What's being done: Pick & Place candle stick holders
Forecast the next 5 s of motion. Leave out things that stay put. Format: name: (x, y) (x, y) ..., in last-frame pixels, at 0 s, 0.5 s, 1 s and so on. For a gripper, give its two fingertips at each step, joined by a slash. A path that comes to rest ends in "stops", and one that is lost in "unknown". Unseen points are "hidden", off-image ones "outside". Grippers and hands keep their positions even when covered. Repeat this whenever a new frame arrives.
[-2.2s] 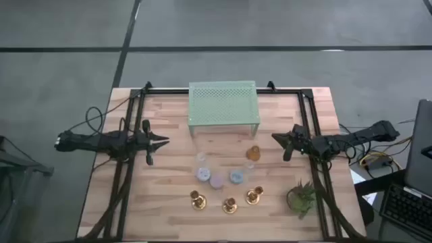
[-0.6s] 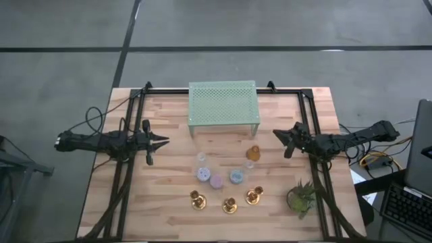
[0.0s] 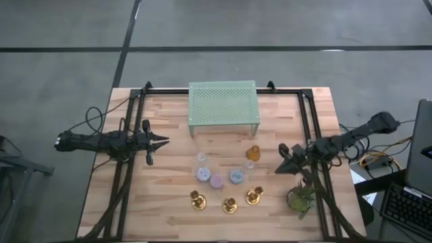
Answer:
tall brass candlestick holder: (254, 196) (254, 196) (254, 196) (255, 196) (257, 196) (261, 189) (263, 169) (258, 136) (252, 96) (249, 79) (248, 78)
robot's right gripper: (276, 173)/(275, 173) (269, 191)/(266, 184) (256, 200)/(253, 192) (253, 198)/(252, 194) (253, 196)/(253, 195) (258, 190)/(258, 190) (264, 165)/(264, 165) (257, 130)/(257, 130) (249, 86)/(249, 86) (248, 70)/(248, 70) (247, 70)/(247, 70)

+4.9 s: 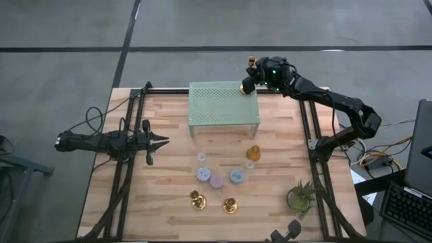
robot's right gripper: (247, 70)/(247, 70) (247, 70)/(247, 70) (246, 72)/(247, 71) (244, 80)/(249, 76) (250, 101)/(256, 92) (250, 151)/(249, 139) (246, 185)/(244, 174) (255, 173)/(254, 170) (267, 163)/(267, 163) (275, 156)/(275, 156) (280, 159)/(280, 159)

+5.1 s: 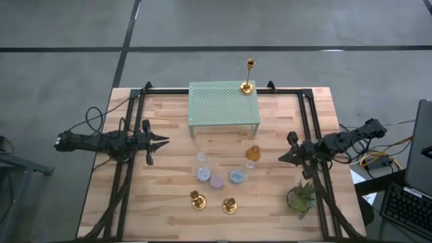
tall brass candlestick holder: (198, 200) (198, 200) (198, 200) (198, 200) (198, 200) (198, 200) (198, 200) (199, 197) (203, 190) (211, 168) (208, 129)
robot's left gripper: (169, 140)/(169, 142) (169, 140)/(169, 142) (170, 153)/(169, 155) (174, 170)/(173, 173) (186, 188)/(185, 191) (197, 198)/(196, 201) (199, 197)/(196, 205) (200, 195)/(199, 199) (204, 188)/(203, 189) (214, 164)/(214, 165) (219, 130)/(219, 131)

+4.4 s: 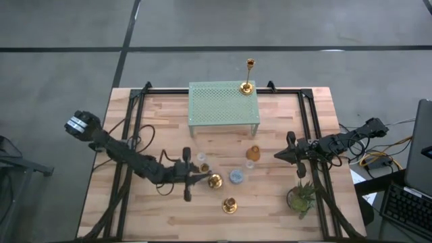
tall brass candlestick holder: (211, 176) (209, 137) (207, 98) (197, 74) stops
robot's left gripper: (212, 171)/(212, 172) (219, 139)/(220, 141) (204, 87)/(205, 88) (195, 65)/(196, 65) (199, 66)/(199, 67) (198, 65)/(199, 66) (197, 68)/(200, 70) (191, 79)/(197, 83) (194, 116)/(198, 123) (185, 151)/(185, 159) (184, 155)/(183, 162)
robot's right gripper: (274, 156)/(274, 156) (274, 156)/(274, 156) (275, 156)/(275, 156) (275, 156)/(275, 156) (275, 156)/(275, 156) (275, 156)/(275, 156) (275, 156)/(275, 156) (275, 156)/(275, 156) (276, 153)/(276, 153) (271, 165)/(271, 165) (256, 190)/(256, 190)

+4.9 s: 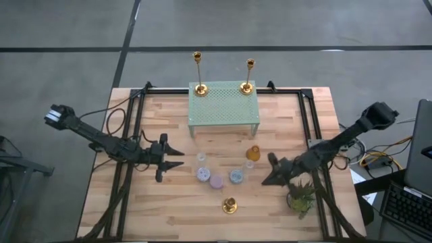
short brass candlestick holder: (229, 205) (229, 205) (229, 205) (229, 205) (229, 205) (228, 205) (222, 197) (215, 167) (217, 103) (223, 91) (226, 84)
robot's left gripper: (184, 154)/(183, 162) (183, 156)/(182, 164) (183, 155)/(182, 163) (178, 154)/(177, 161) (175, 150)/(175, 158) stops
robot's right gripper: (261, 185)/(261, 185) (242, 202)/(241, 199) (234, 205)/(232, 198) (230, 204)/(229, 197) (229, 205)/(227, 199) (226, 203)/(226, 202) (218, 197)/(218, 197) (214, 160)/(214, 159) (217, 99)/(218, 99) (224, 85)/(224, 85) (227, 79)/(227, 79)

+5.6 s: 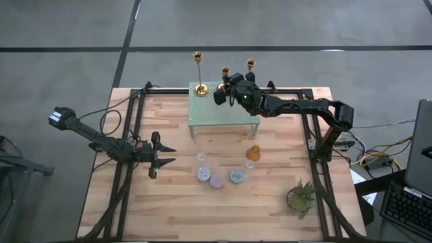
robot's right gripper: (224, 77)/(224, 77) (221, 76)/(222, 76) (222, 76)/(222, 76) (220, 81)/(225, 78) (221, 88)/(226, 84) (218, 107)/(223, 101) (218, 136)/(221, 128) (227, 157)/(229, 149) (238, 177)/(238, 171) (244, 183)/(244, 178) (254, 168)/(254, 166)

